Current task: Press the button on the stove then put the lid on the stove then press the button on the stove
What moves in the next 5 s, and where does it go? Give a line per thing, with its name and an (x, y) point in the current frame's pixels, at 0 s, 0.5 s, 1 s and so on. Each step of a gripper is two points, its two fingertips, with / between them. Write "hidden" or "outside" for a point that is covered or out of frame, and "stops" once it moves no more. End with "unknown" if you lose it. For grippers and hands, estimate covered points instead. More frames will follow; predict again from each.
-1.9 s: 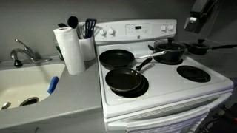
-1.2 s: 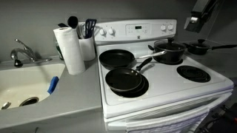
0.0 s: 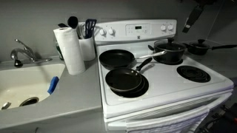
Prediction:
black robot gripper: (184, 32)/(186, 32) (182, 31)/(183, 31) (173, 33)/(175, 33) (166, 35)/(168, 35) (163, 36)/(165, 36) (158, 34)/(160, 34) (154, 32)/(155, 32) (150, 30)/(151, 30) (148, 30)/(149, 30) (147, 31)/(148, 31) (146, 31)/(147, 32)

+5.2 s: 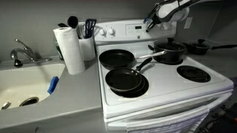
black robot gripper: (146, 31)/(147, 32) (146, 32)/(147, 32) (145, 31)/(146, 31) (152, 31)/(153, 31) (166, 30)/(168, 30) (176, 29)/(179, 29) (178, 30)/(186, 28) (174, 33)/(184, 29) (168, 36)/(180, 33) (167, 38)/(178, 36) (165, 40)/(176, 39)

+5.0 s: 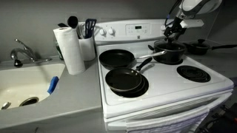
glass pot lid with black knob: (170, 45) (170, 45) (169, 45) (170, 44) (172, 37) (169, 31) (162, 30) (160, 38) (160, 48) (162, 60) (165, 70)
black robot gripper: (165, 40)/(176, 39) (164, 42)/(173, 42) (166, 41)/(171, 41) (167, 40)/(171, 40) (168, 33)/(172, 34) (165, 26)/(170, 27) (159, 26)/(164, 26) (157, 33)/(161, 33) (155, 44)/(160, 45) (159, 54)/(163, 55) (162, 63)/(166, 63)

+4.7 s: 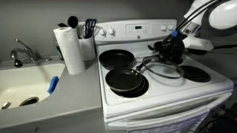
glass pot lid with black knob: (163, 66) (167, 73) (173, 78) (172, 76) (168, 75) (164, 76) (163, 77) (166, 78) stops
black robot gripper: (160, 59)/(164, 60) (164, 66)/(168, 66) (168, 71)/(173, 71) (168, 70)/(172, 70) (164, 69)/(169, 69) (161, 70)/(165, 70) (159, 71)/(164, 72) (162, 73)/(168, 72) (162, 69)/(171, 67) (165, 59)/(175, 55) (171, 45)/(178, 42)

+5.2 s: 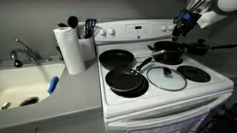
black robot gripper: (174, 40)/(179, 36) (175, 32)/(177, 31) (171, 30)/(172, 29) (165, 30)/(166, 30) (156, 31)/(158, 31) (153, 33)/(154, 33) (150, 32)/(151, 32) (148, 32)/(149, 32) (147, 32)/(148, 32) (148, 32)/(149, 32) (148, 32)/(150, 32)

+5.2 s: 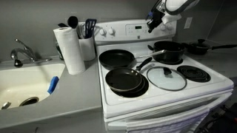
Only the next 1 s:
black robot gripper: (149, 32)/(150, 32) (155, 32)/(159, 31) (156, 32)/(164, 29)

